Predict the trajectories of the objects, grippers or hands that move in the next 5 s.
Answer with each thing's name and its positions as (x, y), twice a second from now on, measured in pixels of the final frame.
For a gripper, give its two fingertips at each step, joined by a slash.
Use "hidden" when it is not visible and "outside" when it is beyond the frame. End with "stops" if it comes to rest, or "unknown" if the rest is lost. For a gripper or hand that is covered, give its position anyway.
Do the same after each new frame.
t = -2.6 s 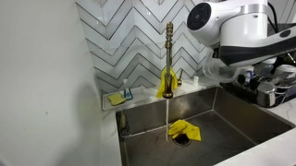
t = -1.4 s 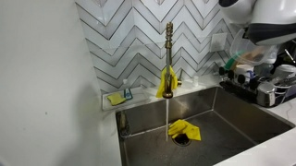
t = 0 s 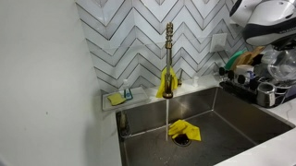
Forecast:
clear plastic container: (284, 65) (280, 68) (277, 71) stops
gripper: outside (294, 52)/(294, 53) outside/(288, 55) (293, 36)/(272, 48) (259, 37)/(239, 48) (227, 53)/(212, 57) (220, 57)/(205, 60) (208, 70)/(194, 69) (195, 69)/(183, 65) (188, 70)/(177, 66) (183, 71)/(173, 65)

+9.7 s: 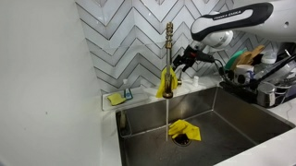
gripper: (183, 71)/(173, 71) (182, 73)/(173, 72) (185, 71)/(176, 71) (188, 72)/(180, 73) (183, 73)/(180, 73) (180, 72)/(179, 72) (180, 72)/(179, 72) (180, 72)/(179, 73) (180, 72)/(179, 73) (180, 72)/(178, 72) (181, 69)/(175, 70)

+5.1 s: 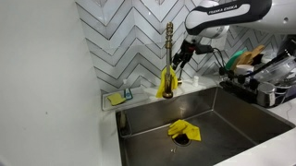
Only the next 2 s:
gripper: (181, 68)/(174, 70) (189, 62)/(180, 64) (204, 52)/(193, 54) (214, 53)/(204, 51) (233, 61)/(227, 56)

